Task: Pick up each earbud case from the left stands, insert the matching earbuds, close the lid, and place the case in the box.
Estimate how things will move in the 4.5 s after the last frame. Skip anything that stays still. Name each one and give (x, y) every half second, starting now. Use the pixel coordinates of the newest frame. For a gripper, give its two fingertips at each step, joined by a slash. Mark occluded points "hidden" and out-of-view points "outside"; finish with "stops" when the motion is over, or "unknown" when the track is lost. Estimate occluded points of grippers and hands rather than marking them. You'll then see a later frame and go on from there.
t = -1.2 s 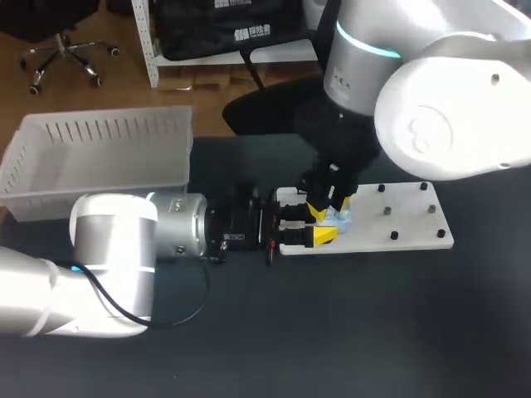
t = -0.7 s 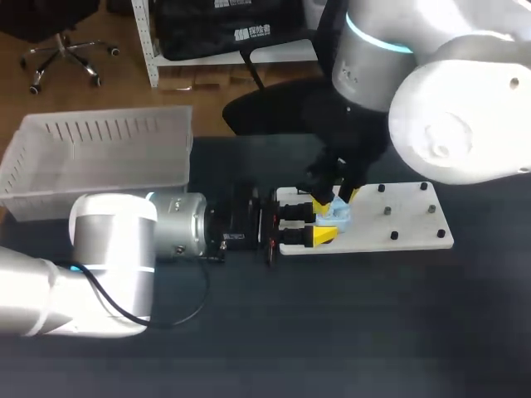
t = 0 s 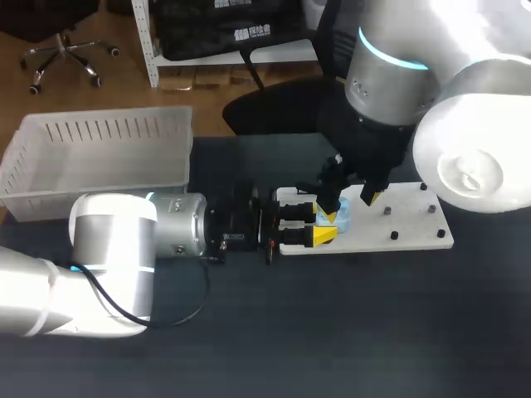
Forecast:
light blue earbud case: (334, 216) (334, 216) (334, 216) (334, 216) (334, 216) (334, 216) (327, 214) (295, 203) (221, 160) (144, 125)
robot's left gripper: (335, 216)/(336, 228) (335, 216)/(336, 228) (335, 216)/(336, 228) (335, 216)/(336, 228) (335, 216)/(336, 228) (335, 216)/(336, 228) (335, 216)/(336, 228) (321, 212)/(322, 223) (220, 154)/(223, 163) (130, 125)/(136, 132)
robot's right gripper: (333, 218)/(367, 202) (340, 216)/(375, 201) (340, 219)/(377, 204) (334, 210)/(375, 193) (347, 172)/(397, 164) (339, 186)/(388, 177) (343, 205)/(392, 194) (367, 169)/(421, 166) (377, 173)/(432, 170) (377, 173)/(432, 170)

